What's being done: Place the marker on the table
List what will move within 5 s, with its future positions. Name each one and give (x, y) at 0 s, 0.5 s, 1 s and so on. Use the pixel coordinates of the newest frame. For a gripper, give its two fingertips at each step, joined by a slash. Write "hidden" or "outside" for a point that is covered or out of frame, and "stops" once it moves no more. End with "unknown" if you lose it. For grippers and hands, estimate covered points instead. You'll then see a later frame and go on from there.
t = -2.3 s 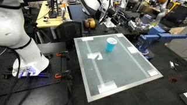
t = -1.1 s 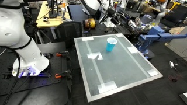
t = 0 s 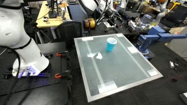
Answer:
gripper: (118, 27)/(122, 22) (113, 29)/(117, 25) (111, 32)/(114, 27) (111, 32)/(114, 28) (111, 33)/(114, 28) (112, 33)/(115, 30) (111, 36)/(114, 33) (111, 37)/(113, 35) (109, 39)/(111, 36) (109, 39)/(112, 37) (110, 41)/(112, 38)

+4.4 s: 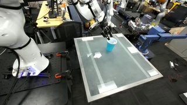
gripper: (109, 39)/(111, 37) (110, 40)/(112, 38) (110, 41)/(113, 38) (111, 42)/(113, 39) (111, 43)/(114, 40) (112, 43)/(114, 40) (112, 43)/(114, 41) (113, 44)/(115, 41) (114, 44)/(115, 43) (113, 43)/(113, 42) (113, 38)/(114, 37)

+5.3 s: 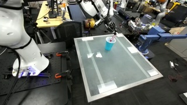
red and white marker: (113, 37) (117, 29) (118, 27) (114, 32) (111, 35) (110, 34) (108, 35) (105, 37) (103, 41) (100, 47) (99, 53)
gripper: (116, 34)/(116, 33) (119, 24)/(120, 23) (119, 23)/(120, 21) (116, 28)/(117, 27) (113, 32)/(114, 30) (113, 31)/(114, 29) (111, 33)/(112, 32) (109, 35)/(111, 34) (107, 42)/(108, 40) (103, 49)/(105, 48) (102, 55)/(104, 53)

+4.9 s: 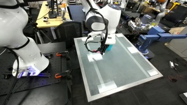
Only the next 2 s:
red and white marker: (98, 52) (99, 55) (100, 57) stops
gripper: (102, 54)/(104, 53) (102, 57)/(104, 56) (103, 59)/(105, 57) (102, 60)/(108, 55) (105, 54)/(111, 48)

